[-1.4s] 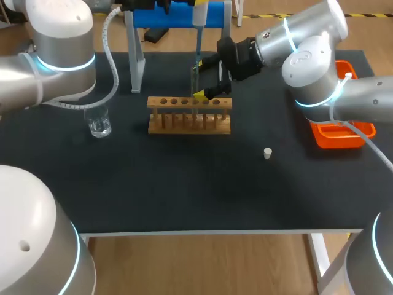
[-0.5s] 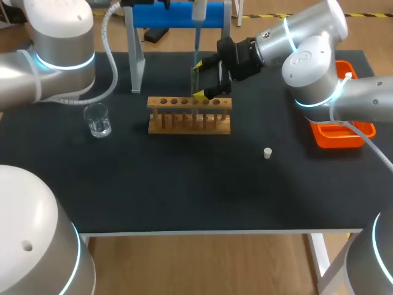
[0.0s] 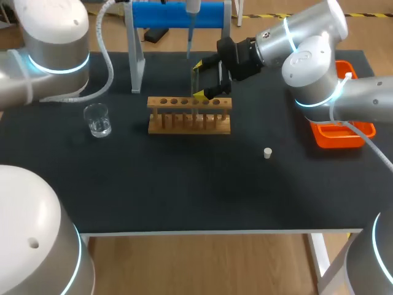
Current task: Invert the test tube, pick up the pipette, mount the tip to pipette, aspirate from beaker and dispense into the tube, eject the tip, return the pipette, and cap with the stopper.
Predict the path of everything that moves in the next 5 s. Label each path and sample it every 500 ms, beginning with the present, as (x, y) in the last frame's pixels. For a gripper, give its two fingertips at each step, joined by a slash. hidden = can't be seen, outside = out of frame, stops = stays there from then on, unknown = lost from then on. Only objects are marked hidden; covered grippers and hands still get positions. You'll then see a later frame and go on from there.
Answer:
white and blue pipette: (193, 2) (192, 30) (190, 57) (196, 74) (204, 75) stops
translucent blue pipette tip: (189, 50) (187, 80) (186, 110) (193, 128) (200, 129) stops
robot's left gripper: outside outside/(184, 3) (182, 48)/(185, 56) (204, 58)/(206, 66) (210, 59)/(213, 66) stops
robot's right gripper: (193, 97)/(192, 74) (193, 97)/(192, 74) (193, 97)/(192, 74) (193, 97)/(192, 74) (193, 97)/(192, 74) (193, 97)/(192, 74) (202, 97)/(200, 74) (229, 101)/(226, 75) (250, 106)/(243, 78) (239, 105)/(231, 77) (225, 96)/(218, 70)

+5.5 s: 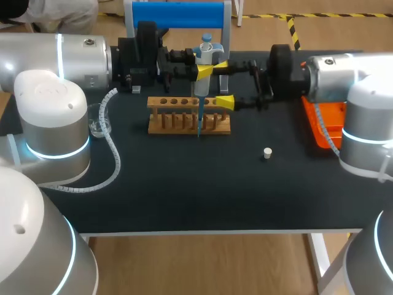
white and blue pipette: (204, 76) (204, 76) (204, 76) (204, 75) (204, 74) (212, 73) (231, 70) (250, 66) (266, 63) (266, 63) (294, 52)
translucent blue pipette tip: (200, 129) (200, 129) (200, 129) (199, 128) (199, 127) (206, 127) (224, 123) (241, 120) (254, 117) (254, 117) (275, 107)
robot's left gripper: (210, 59)/(213, 67) (210, 59)/(213, 66) (210, 59)/(213, 66) (210, 59)/(213, 66) (210, 58)/(212, 65) (210, 59)/(212, 66) (208, 52)/(216, 74) stops
robot's right gripper: (213, 99)/(209, 72) (204, 96)/(202, 70) (194, 91)/(192, 65) (189, 87)/(188, 67) (189, 83)/(189, 76) (188, 85)/(187, 78) (197, 84)/(195, 77) (230, 80)/(228, 73) (254, 74)/(251, 67) (254, 74)/(251, 67) (279, 63)/(276, 56)

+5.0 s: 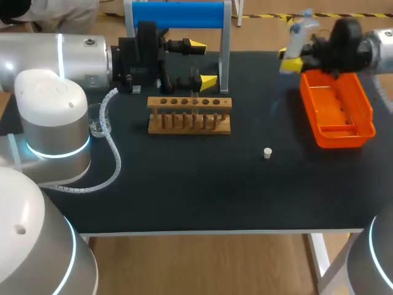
white and blue pipette: (294, 52) (325, 46) (355, 40) (367, 39) (372, 40) stops
translucent blue pipette tip: (275, 107) (304, 99) (333, 92) (343, 91) (347, 92) stops
robot's left gripper: (207, 50)/(216, 76) (207, 50)/(216, 76) (207, 50)/(216, 76) (207, 50)/(216, 76) (207, 50)/(216, 76) (207, 50)/(216, 76) (207, 50)/(216, 76) (207, 50)/(216, 76) (214, 45)/(224, 72) (258, 18)/(269, 44) (308, 3)/(324, 28)
robot's right gripper: (279, 63)/(276, 56) (320, 48)/(317, 42) (346, 47)/(342, 41) (362, 43)/(358, 37) (361, 48)/(356, 43) stops

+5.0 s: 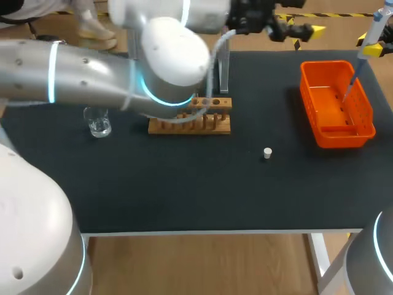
robot's left gripper: (308, 3)/(324, 28) (328, 3)/(345, 28) (329, 4)/(346, 28) (328, 4)/(346, 28) (328, 4)/(346, 29) (328, 4)/(345, 29) outside/(367, 22) (370, 3)/(386, 19) (378, 11)/(378, 11) (378, 10)/(378, 10) (388, 8)/(388, 8)

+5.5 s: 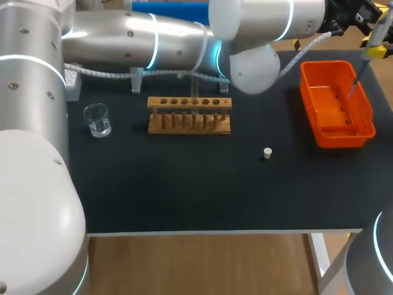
robot's left gripper: (388, 8)/(388, 8) (391, 8)/(391, 8) (391, 9)/(391, 9) (391, 13)/(391, 13) (389, 15)/(389, 15) (387, 20)/(387, 20) (385, 17)/(385, 17) (386, 9)/(386, 9) (388, 10)/(388, 10) (387, 14)/(387, 14) (387, 15)/(387, 15)

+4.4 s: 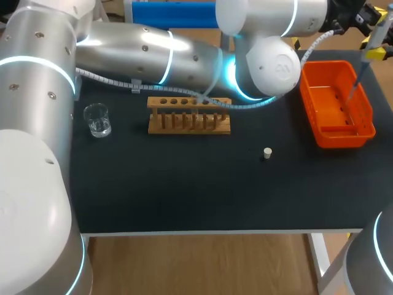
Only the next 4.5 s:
translucent blue pipette tip: (351, 93) (351, 94) (330, 107) (323, 112) stops
robot's left gripper: (387, 13)/(387, 13) (387, 15)/(387, 15) (385, 18)/(385, 18) (385, 9)/(385, 9) outside outside (324, 9)/(342, 30) (305, 16)/(316, 36) (309, 15)/(313, 35) (294, 20)/(302, 42)

